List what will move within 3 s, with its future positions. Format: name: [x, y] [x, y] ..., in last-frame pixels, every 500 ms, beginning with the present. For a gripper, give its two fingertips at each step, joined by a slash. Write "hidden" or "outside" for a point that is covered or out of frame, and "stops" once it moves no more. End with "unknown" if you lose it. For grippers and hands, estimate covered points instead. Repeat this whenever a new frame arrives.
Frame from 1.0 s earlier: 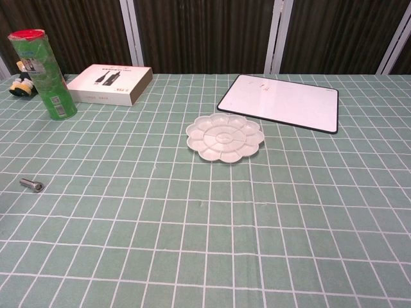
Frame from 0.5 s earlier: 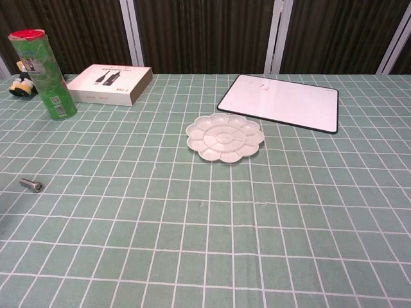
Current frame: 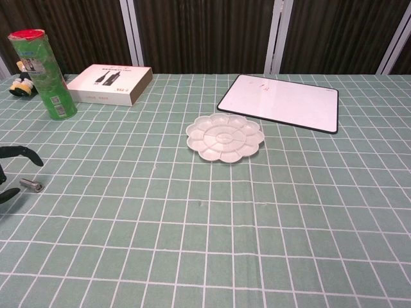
silver metal bolt: [32, 185] [32, 186] [31, 186] [33, 185] [40, 188] [40, 192] [40, 193]
black gripper: [42, 166]/[20, 190] [36, 178]/[23, 191] [27, 182]/[21, 189] [28, 179]/[22, 184] [35, 179]/[30, 184] [40, 172]/[29, 184] [47, 139]/[17, 177]

